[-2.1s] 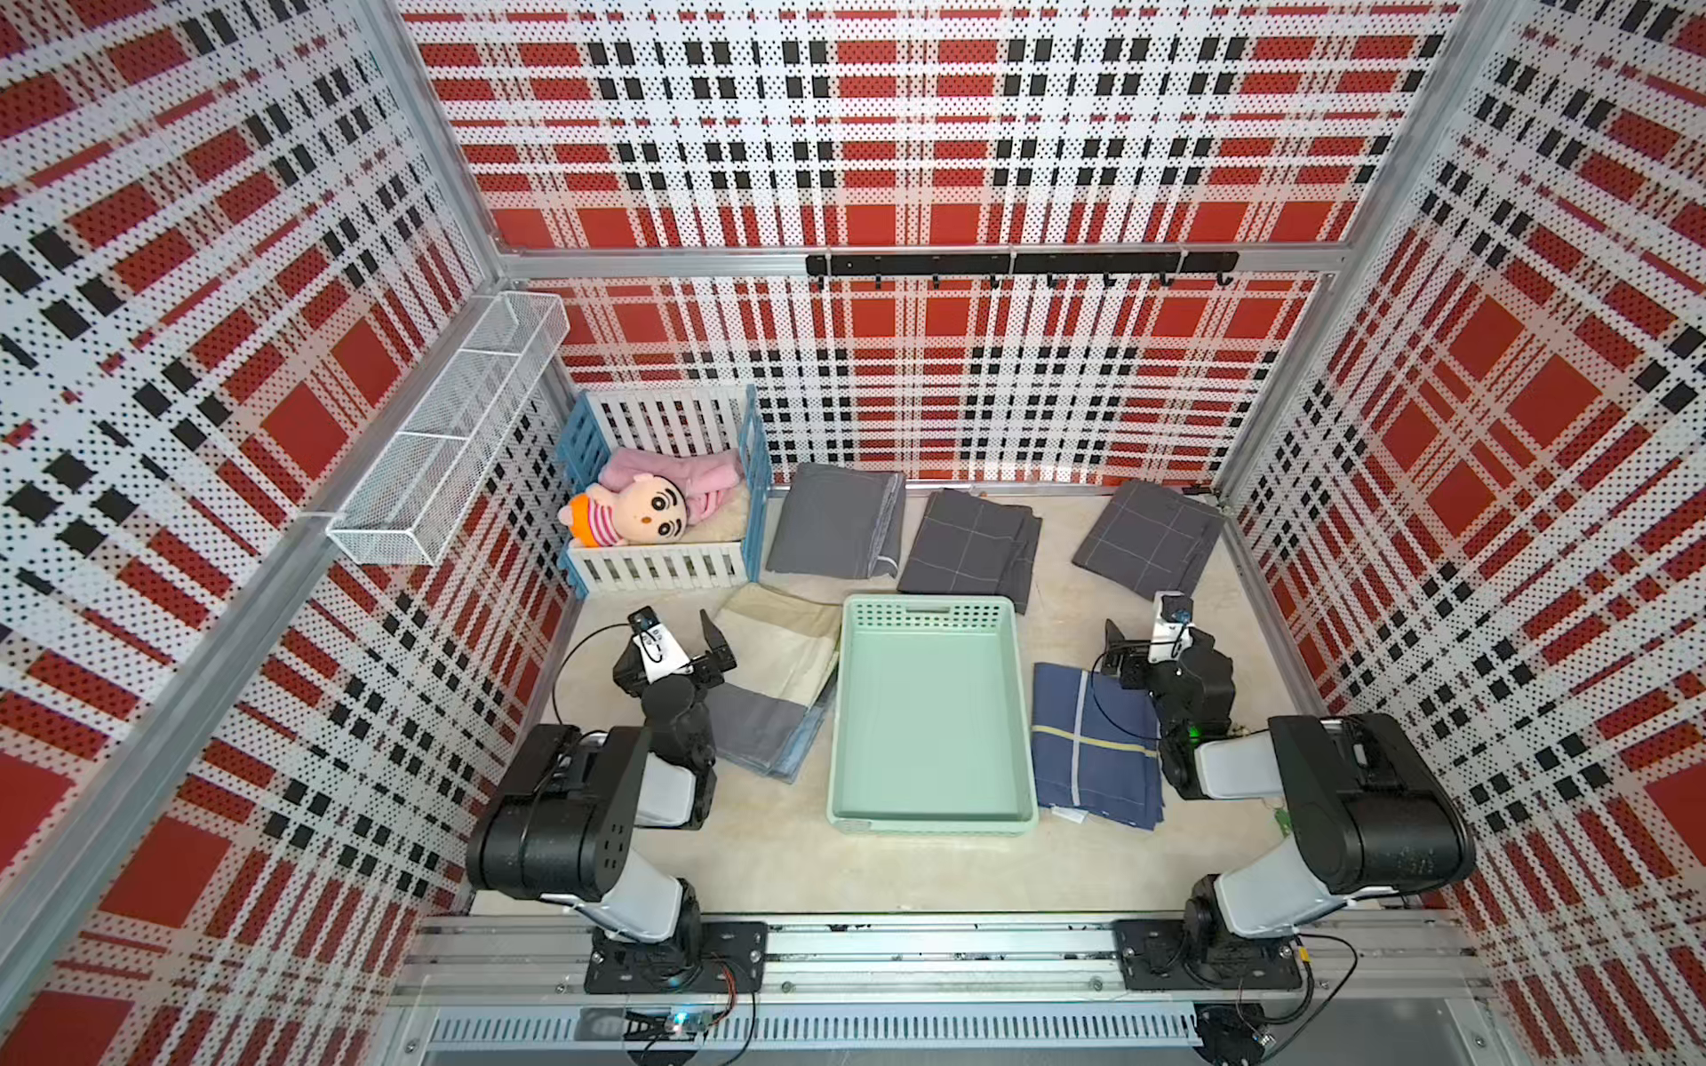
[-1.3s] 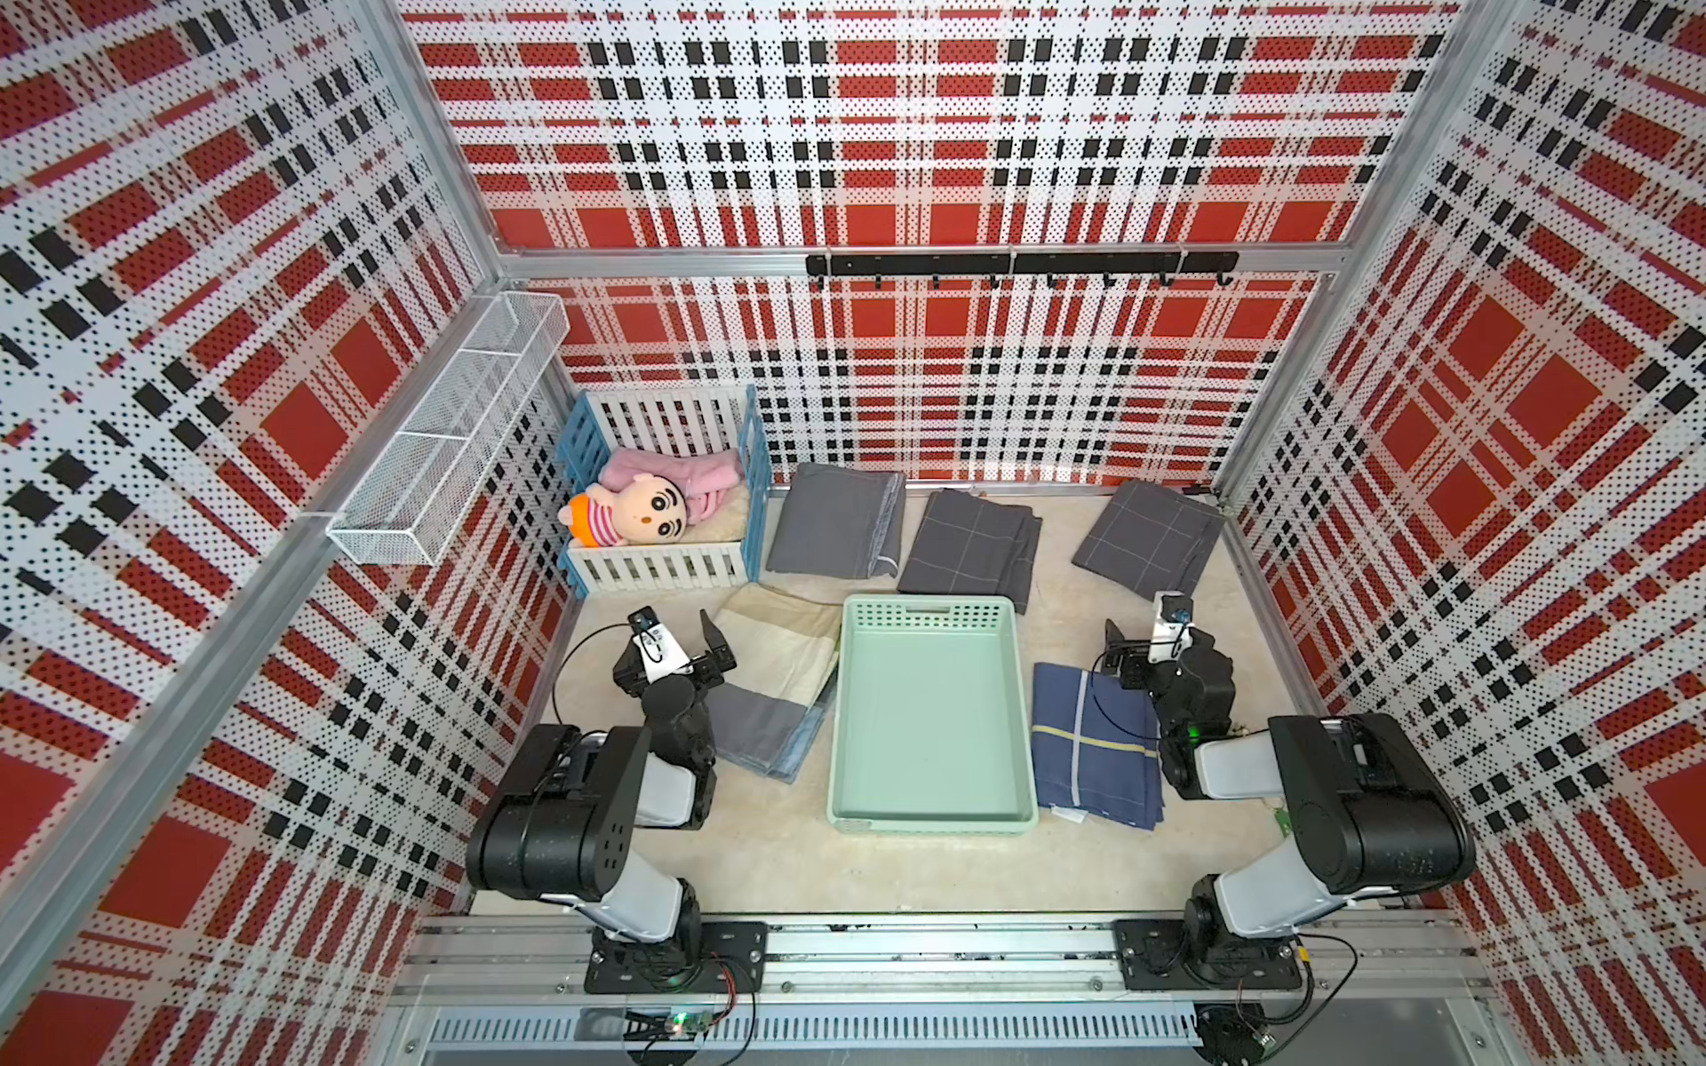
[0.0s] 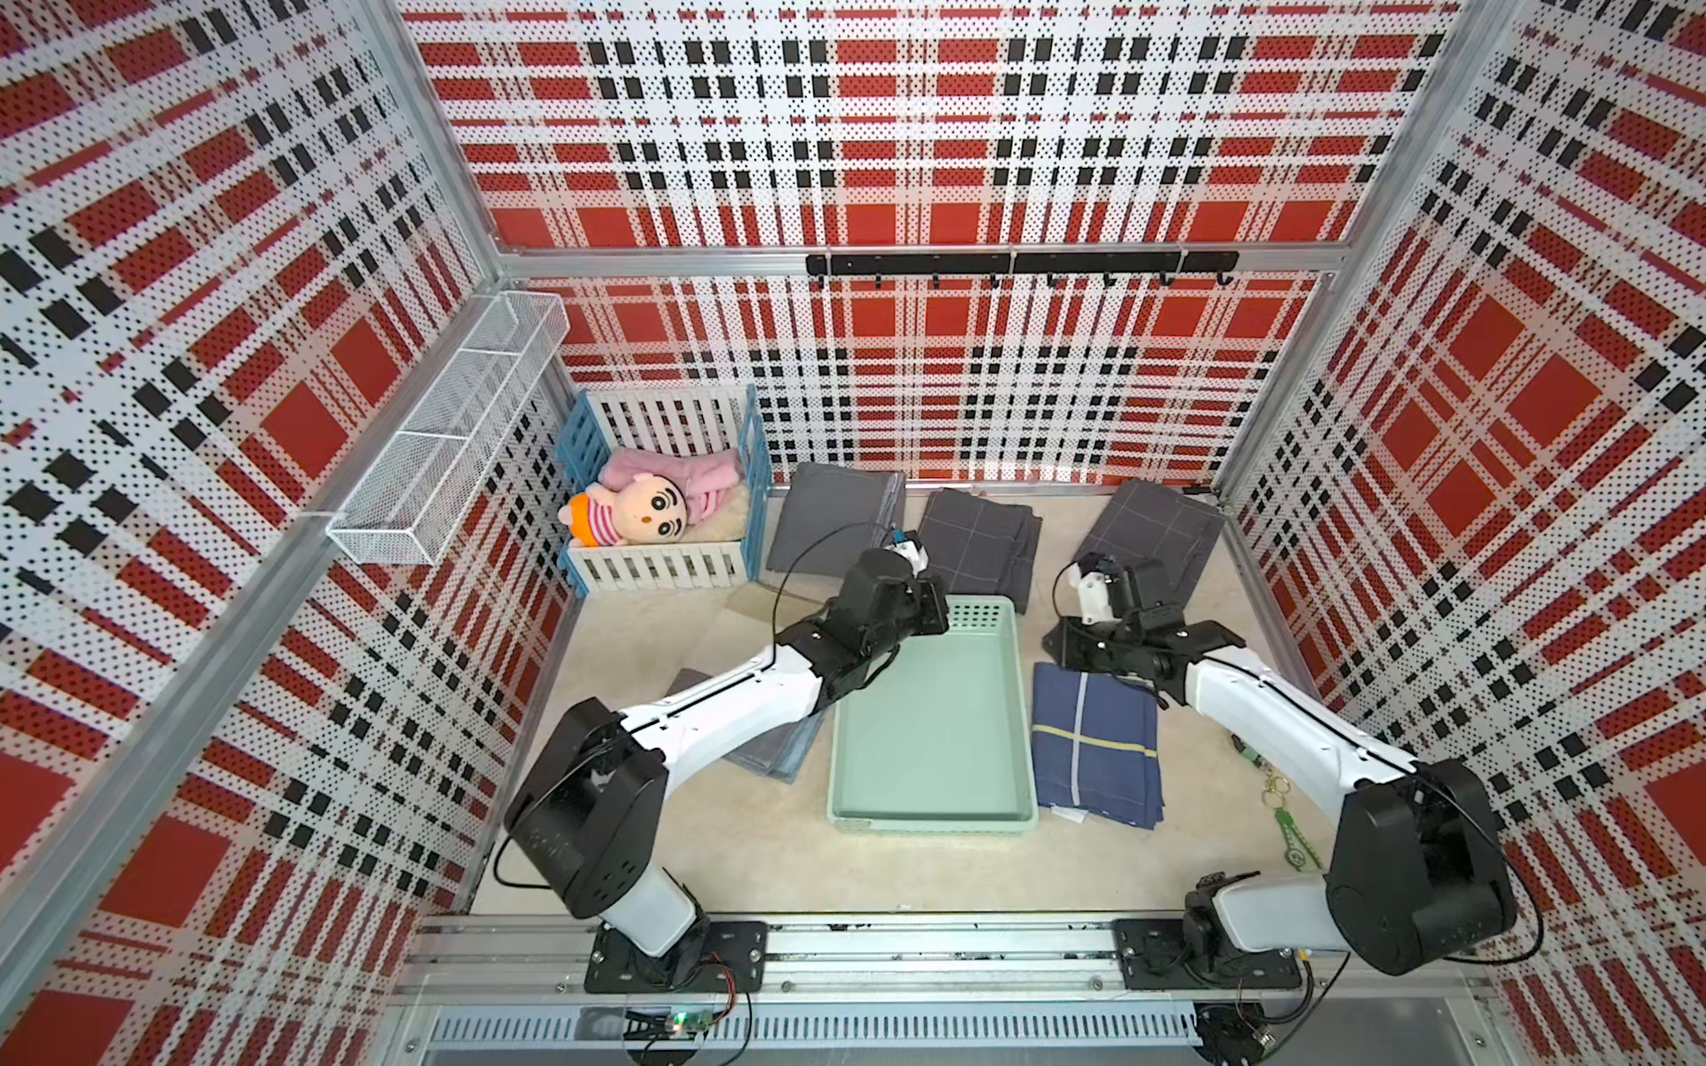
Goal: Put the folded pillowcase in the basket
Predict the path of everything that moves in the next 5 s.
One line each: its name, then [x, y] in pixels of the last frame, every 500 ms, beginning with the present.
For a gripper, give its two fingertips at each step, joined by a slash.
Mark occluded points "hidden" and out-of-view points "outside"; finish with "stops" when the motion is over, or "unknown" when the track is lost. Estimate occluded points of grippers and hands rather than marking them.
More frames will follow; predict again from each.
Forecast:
mint green basket: [930, 714] [930, 714] [927, 701] [923, 682] [908, 680] stops
navy striped pillowcase: [1096, 744] [1096, 744] [1096, 744] [1096, 744] [1096, 744] [1092, 715] [1090, 700] stops
robot's left gripper: [939, 583]/[940, 583] [857, 641]/[888, 633] [827, 684]/[851, 680] [830, 671]/[832, 671] [808, 654]/[826, 654] [845, 598]/[879, 598] [982, 591]/[1011, 593] [1038, 595]/[1067, 596] [1037, 644]/[1063, 643] [1032, 643]/[1059, 643] [1043, 646]/[1045, 646]
robot's right gripper: [1042, 644]/[1052, 645] [996, 691]/[1028, 689] [1008, 686]/[1044, 682] [1018, 681]/[1054, 677] [1063, 681]/[1095, 685] [1073, 694]/[1079, 695] [1076, 665]/[1100, 669] [1120, 676]/[1157, 689] [1116, 691]/[1155, 706] [1115, 698]/[1158, 715] [1115, 727]/[1161, 747]

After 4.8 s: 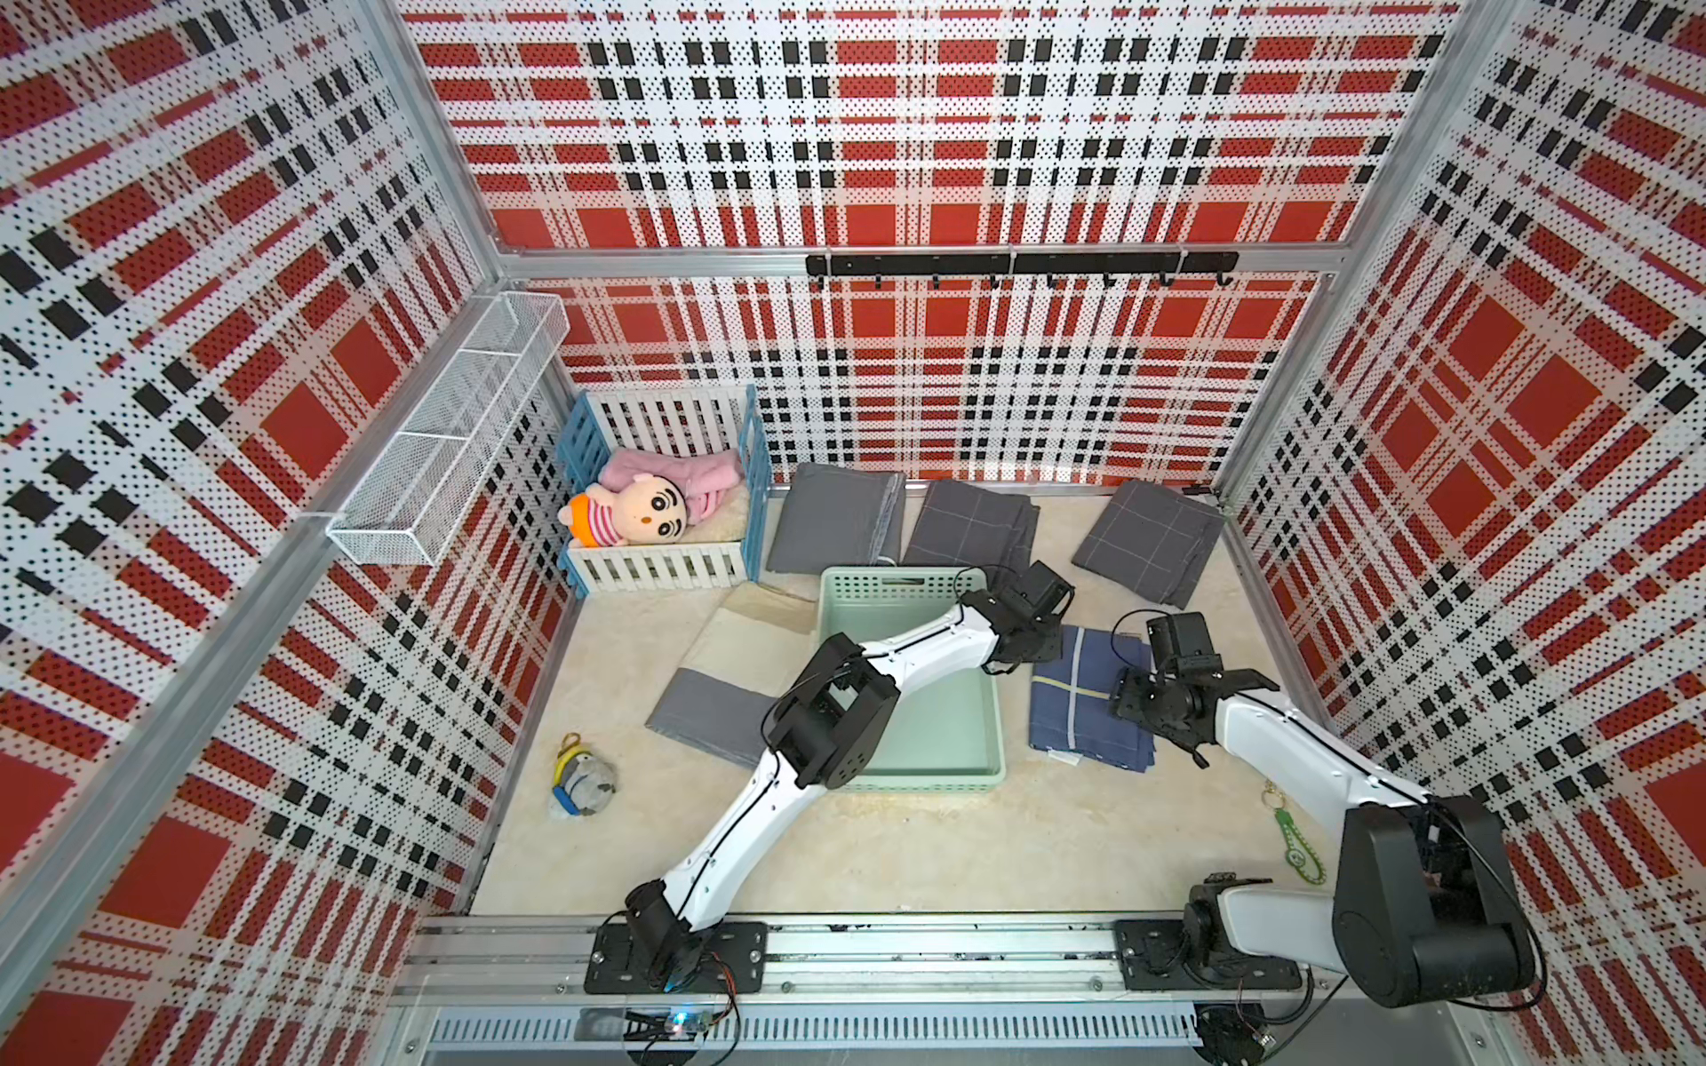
mint green basket: [904, 680] [904, 680] [901, 680] [901, 682] [901, 682] [901, 682] [901, 682] [905, 682] [924, 680] [1004, 705] [1051, 699]
navy striped pillowcase: [1090, 696] [1090, 696] [1090, 698] [1093, 666] [955, 662] [906, 687] [901, 693] [904, 692] [919, 688] [993, 715] [1036, 709]
robot's left gripper: [1042, 646]/[1048, 646] [1044, 645]/[1045, 645] [1054, 647]/[1054, 647] [1077, 617]/[1077, 617] [931, 591]/[932, 591] [868, 635]/[869, 634] [847, 631]/[873, 628] [814, 617]/[844, 611] [826, 679]/[829, 679] [916, 704]/[919, 704] [956, 691]/[976, 687]
robot's right gripper: [1115, 700]/[1161, 719] [1118, 733]/[1154, 750] [1124, 736]/[1126, 737] [1118, 696]/[1119, 696] [982, 681]/[983, 681] [934, 712]/[935, 712] [924, 709]/[953, 710] [935, 679]/[972, 678] [949, 674]/[987, 672] [1021, 636]/[1060, 639] [1055, 641]/[1096, 645]

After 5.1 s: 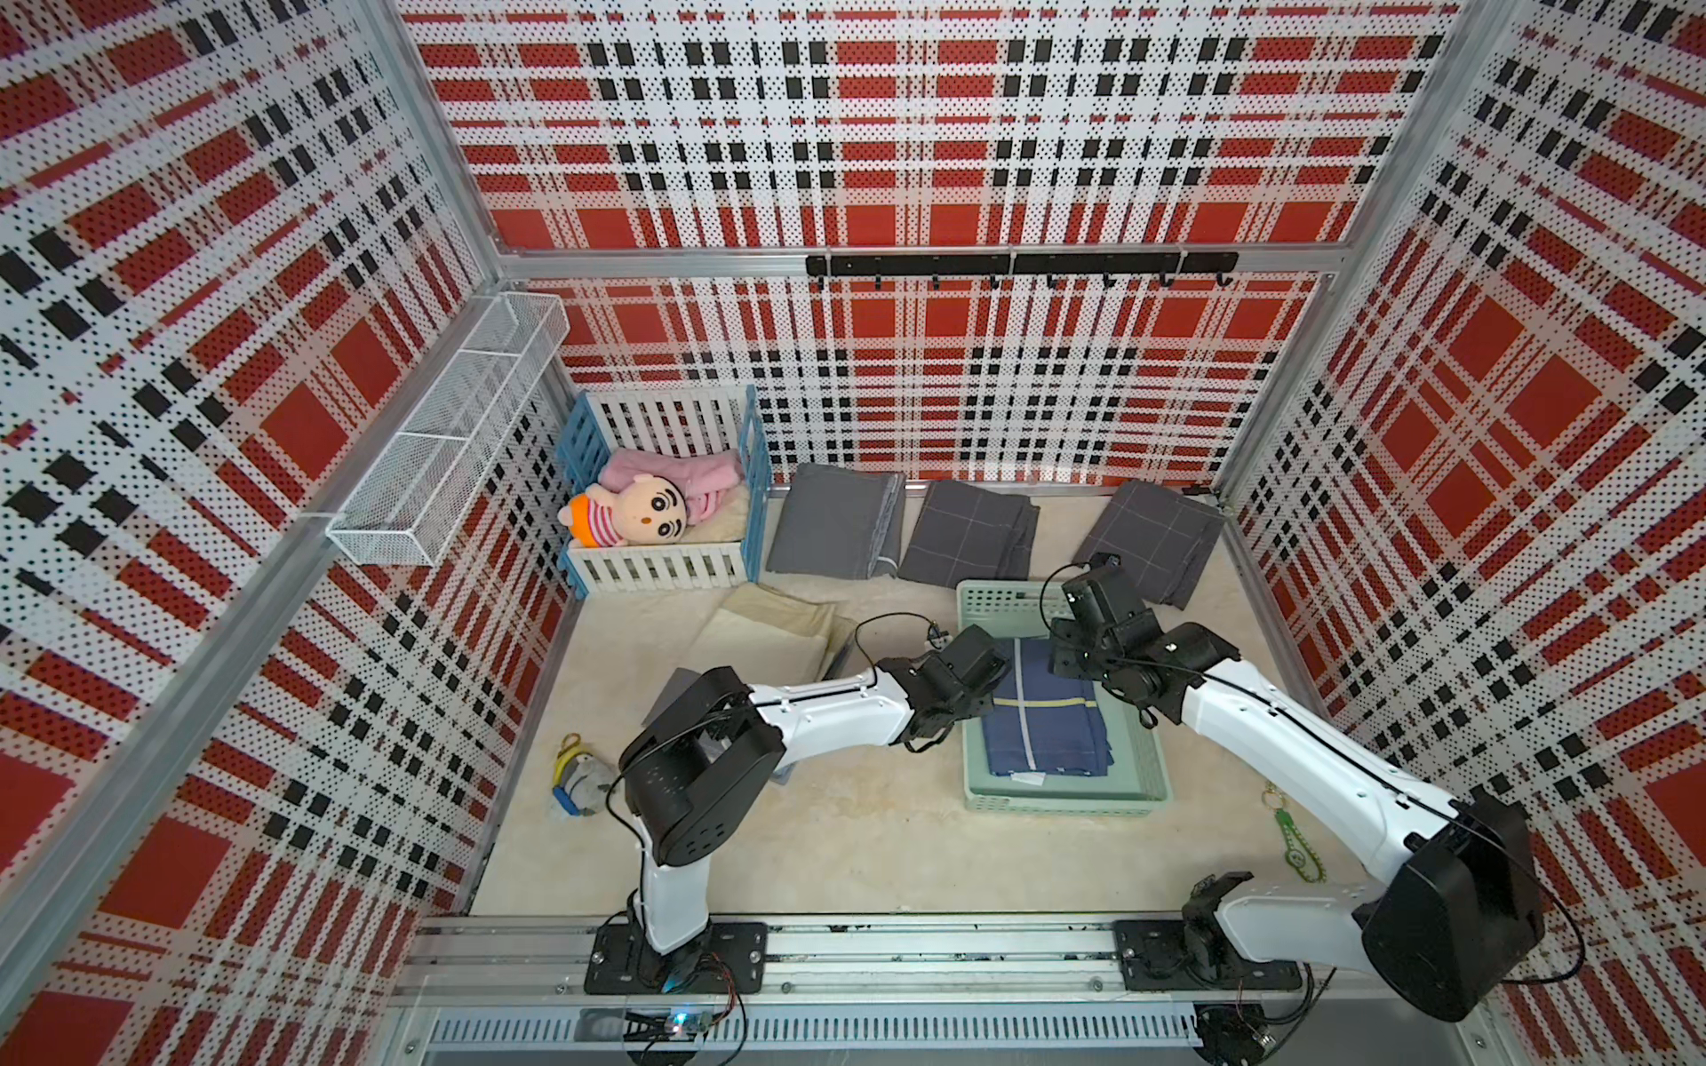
cream and grey pillowcase: [749, 677] [749, 677] [791, 681] [825, 693] [837, 701] [837, 701] [837, 701] [830, 708] [846, 704] [920, 634] [1021, 657]
robot's left gripper: [952, 690]/[981, 685] [809, 652]/[834, 640] [777, 711]/[797, 697] [868, 719]/[887, 701] [778, 652]/[797, 632] [751, 675]/[773, 658] [753, 653]/[769, 641] [766, 654]/[766, 654] [780, 629]/[780, 629] [869, 564]/[869, 563] [980, 596]/[980, 596]
robot's right gripper: [1054, 641]/[1096, 645] [1007, 654]/[1045, 654] [970, 645]/[1007, 645] [968, 649]/[1005, 647] [869, 690]/[915, 679] [872, 733]/[921, 723] [887, 739]/[935, 730] [890, 750]/[891, 750] [889, 702]/[890, 701] [984, 661]/[985, 661] [1109, 696]/[1110, 696]

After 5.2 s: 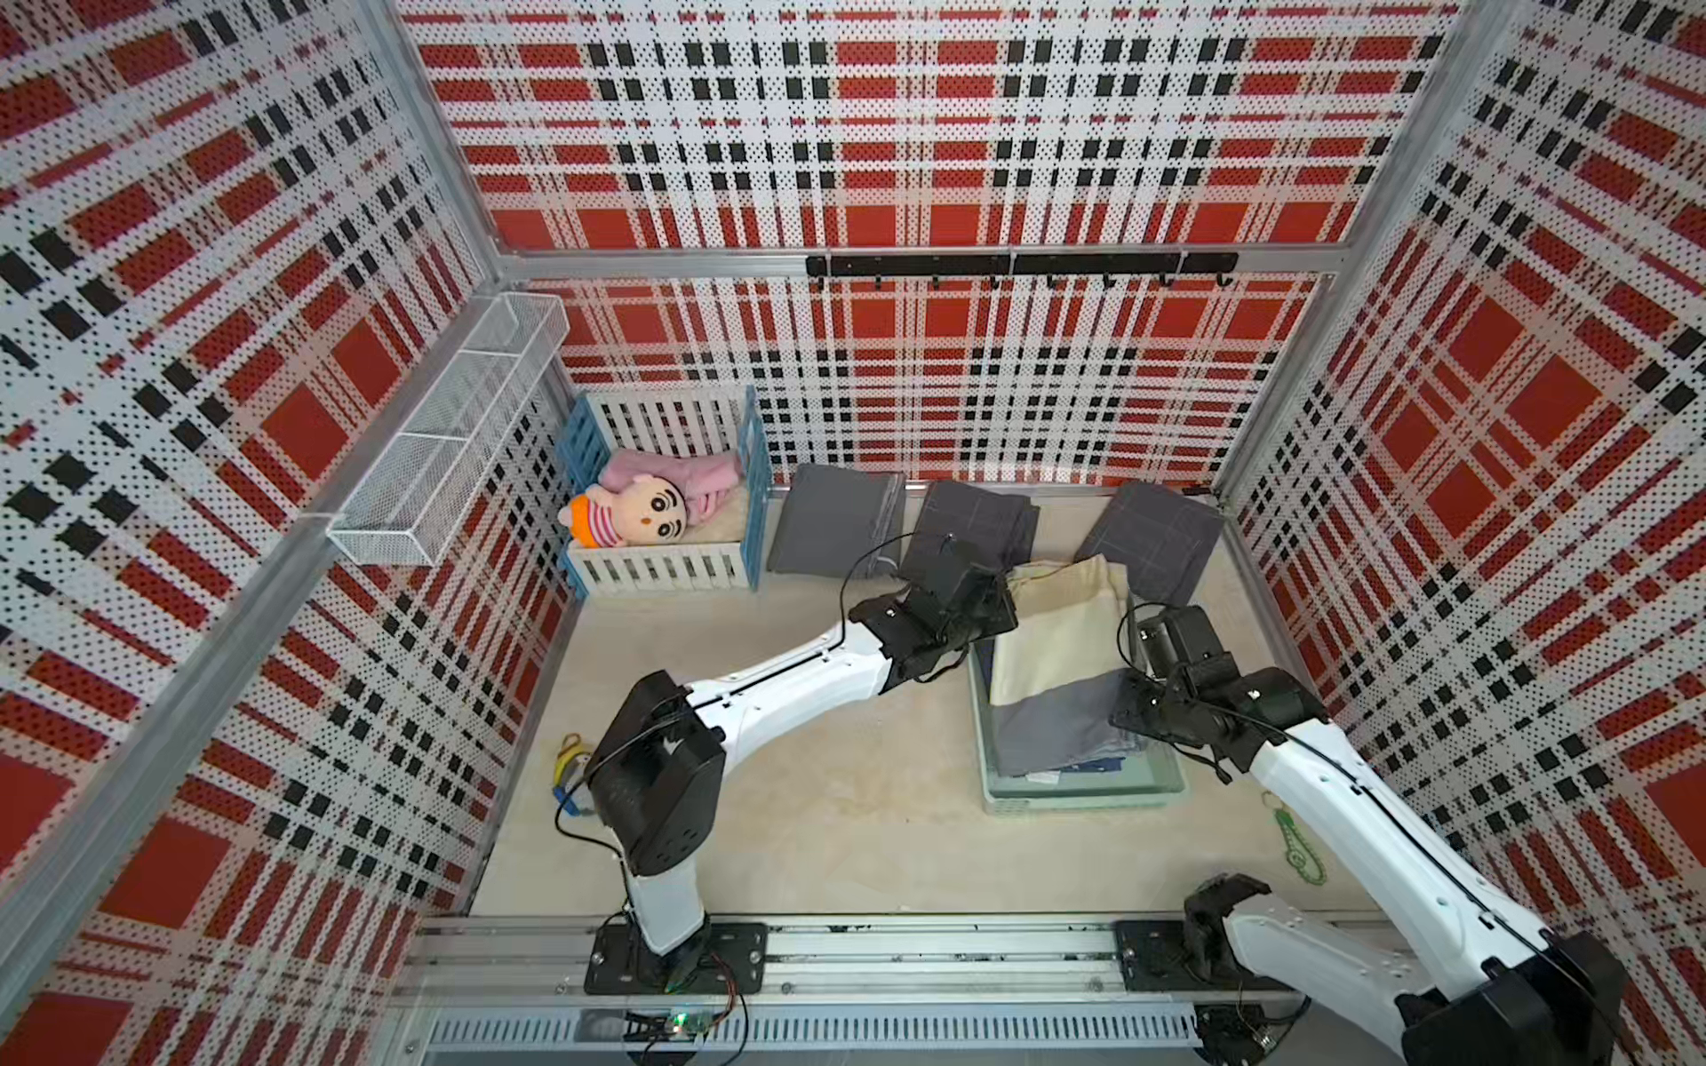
mint green basket: [1066, 696] [1066, 696] [1066, 696] [1066, 696] [1039, 706] [972, 718] [904, 716] [880, 712] stops
cream and grey pillowcase: [1061, 666] [1066, 696] [1061, 704] [1061, 704] [1033, 714] [968, 726] [901, 725] [877, 722] stops
dark grey checked pillowcase: [1149, 541] [1149, 541] [1149, 541] [1149, 541] [1149, 541] [1149, 541] [1149, 541] [1141, 553] [1094, 620] [1051, 690] [1050, 698]
robot's left gripper: [1004, 599]/[1004, 599] [993, 623]/[993, 623] [978, 617]/[1006, 612] [957, 661]/[991, 660] [967, 701]/[970, 701] [867, 713]/[870, 713] [796, 715]/[803, 714] [782, 694]/[807, 690] [862, 629]/[883, 626] [933, 615]/[954, 614] [995, 702]/[1013, 701]
robot's right gripper: [1127, 705]/[1128, 705] [1125, 722]/[1126, 723] [1115, 711]/[1149, 721] [1113, 673]/[1150, 685] [1111, 672]/[1149, 683] [1110, 623]/[1150, 636] [1131, 558]/[1131, 558] [1115, 567]/[1115, 567] [1068, 655]/[1068, 655] [1060, 676]/[1060, 676] [1116, 659]/[1116, 659]

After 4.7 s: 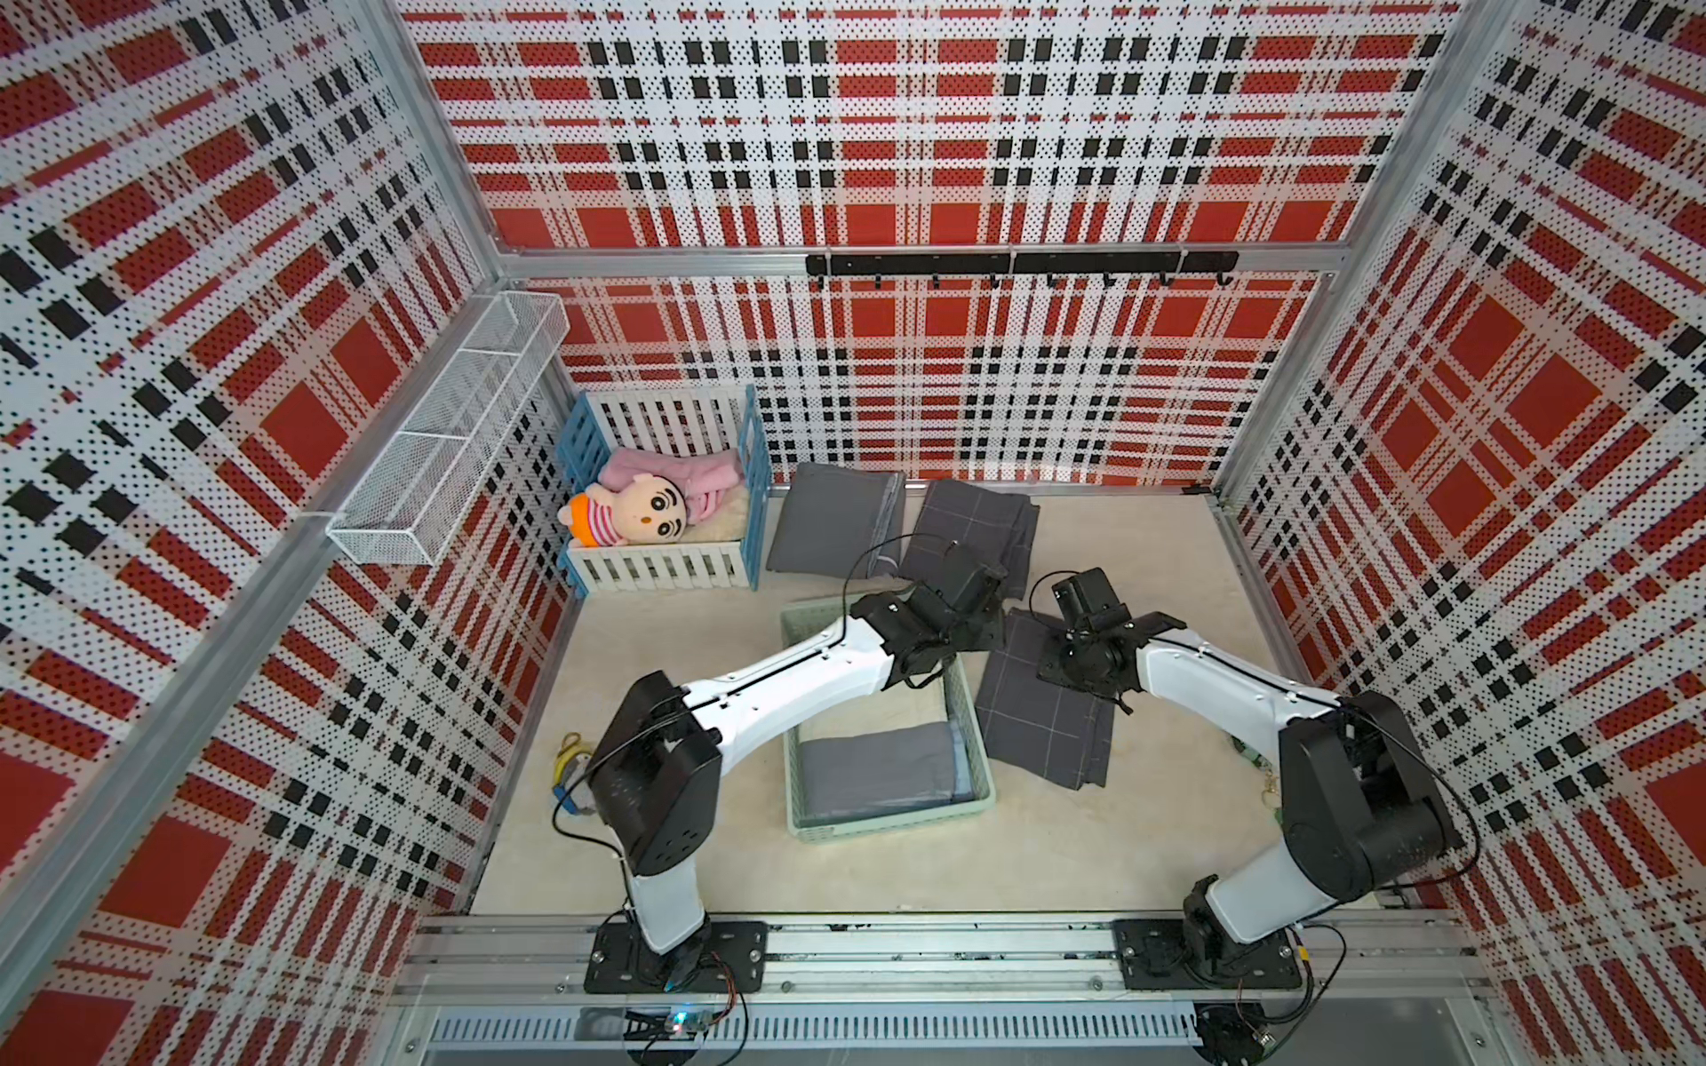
dark grey checked pillowcase: [1050, 698] [1050, 698] [1044, 690] [1040, 685] [1049, 695] [1077, 724] [1082, 730] [1071, 720] [1060, 710] [1053, 712] [951, 693]
robot's left gripper: [976, 618]/[997, 617] [998, 718]/[1015, 717] [964, 719]/[984, 718] [996, 636]/[1017, 634] [984, 641]/[1004, 638] [993, 645]/[1015, 642] [1003, 663]/[1026, 660] [1011, 664]/[1012, 664] [1000, 652]/[1001, 652] [1040, 649]/[1040, 649] [976, 589]/[977, 589]
robot's right gripper: [1058, 668]/[1058, 668] [1119, 665]/[1119, 665] [1102, 686]/[1102, 686] [1087, 665]/[1087, 665] [1045, 701]/[1045, 701] [1076, 743]/[1089, 746] [1106, 723]/[1140, 733] [1114, 727]/[1149, 740] [1101, 753]/[1133, 766] [1115, 749]/[1117, 750] [1043, 683]/[1046, 684]

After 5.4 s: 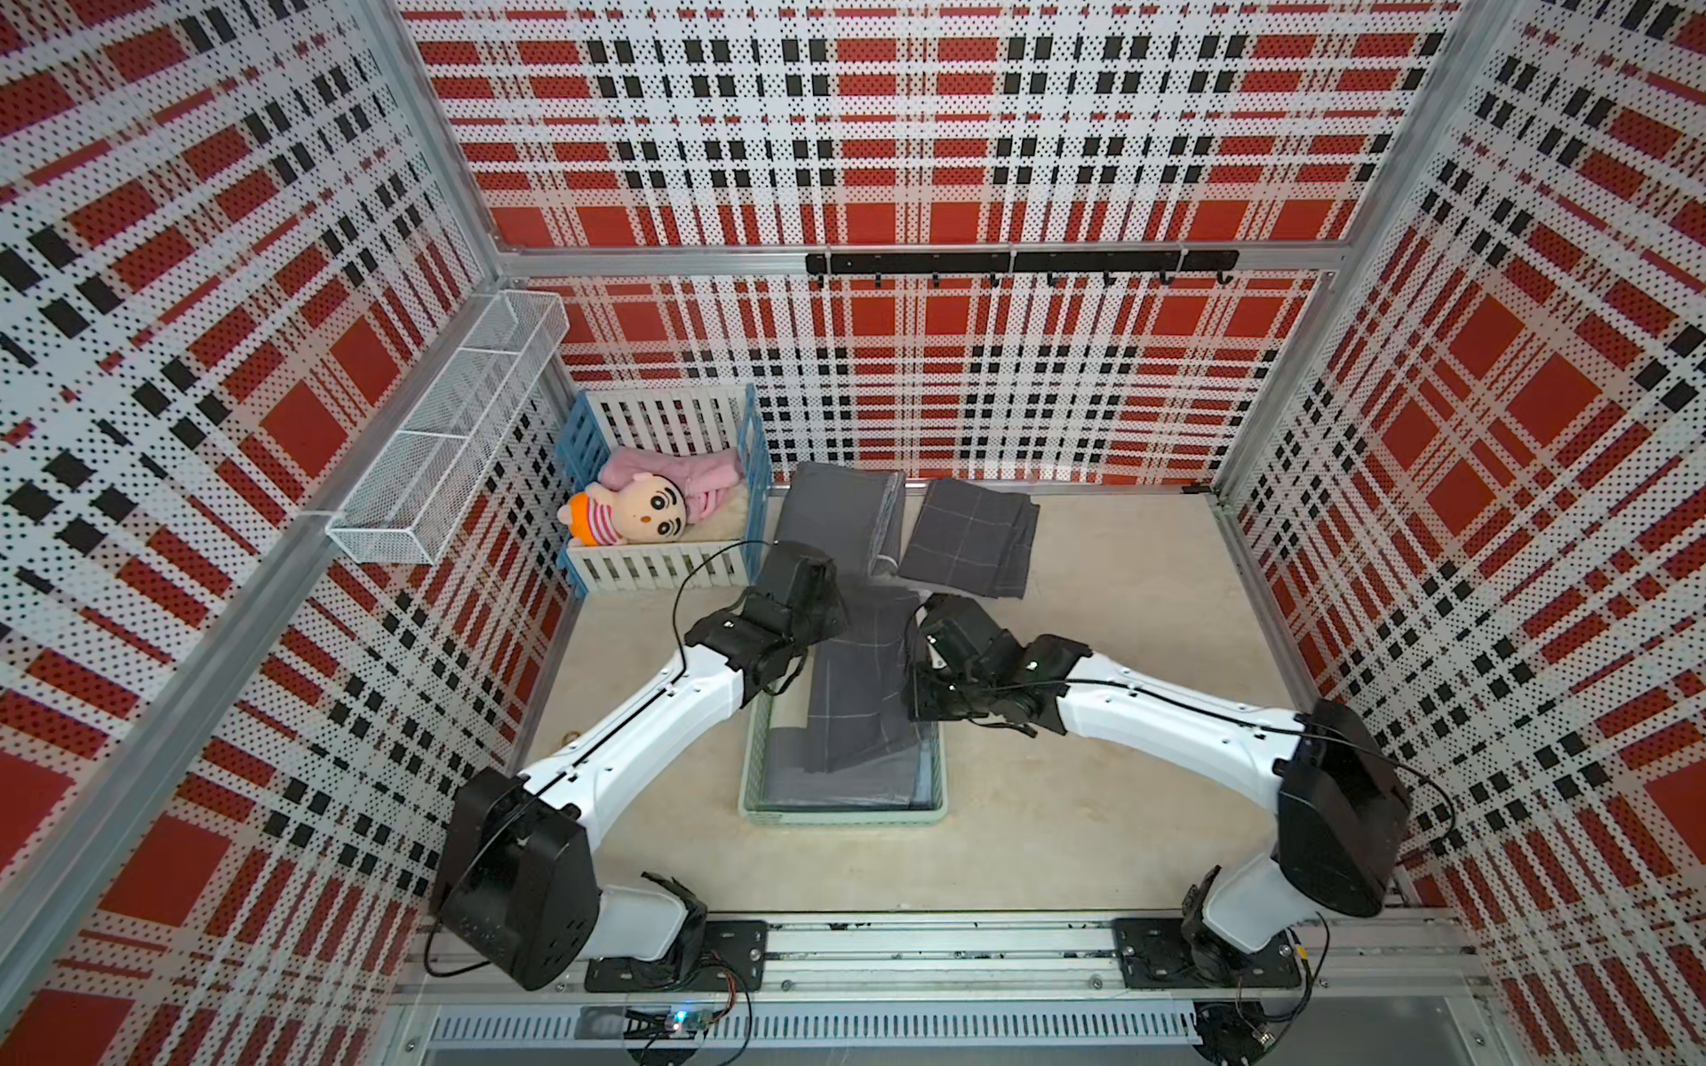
dark grey checked pillowcase: [970, 538] [970, 538] [970, 538] [970, 538] [970, 538] [970, 538] [975, 546] [1021, 609] [1068, 672] [1068, 700] [1058, 728]
robot's left gripper: [829, 604]/[829, 604] [797, 630]/[798, 630] [802, 620]/[802, 620] [785, 632]/[808, 625] [819, 599]/[819, 599] [848, 632]/[848, 632] [862, 636]/[862, 636] [890, 632]/[890, 632] [968, 617]/[968, 617] [971, 603]/[990, 601] [1002, 622]/[1025, 619]
robot's right gripper: [908, 697]/[910, 697] [878, 712]/[880, 712] [879, 728]/[882, 727] [874, 737]/[911, 729] [979, 661]/[979, 661] [1003, 568]/[1003, 568] [987, 575]/[987, 575] [1030, 648]/[1030, 648] [1106, 662]/[1106, 662] [1039, 674]/[1039, 674] [1048, 692]/[1064, 693]

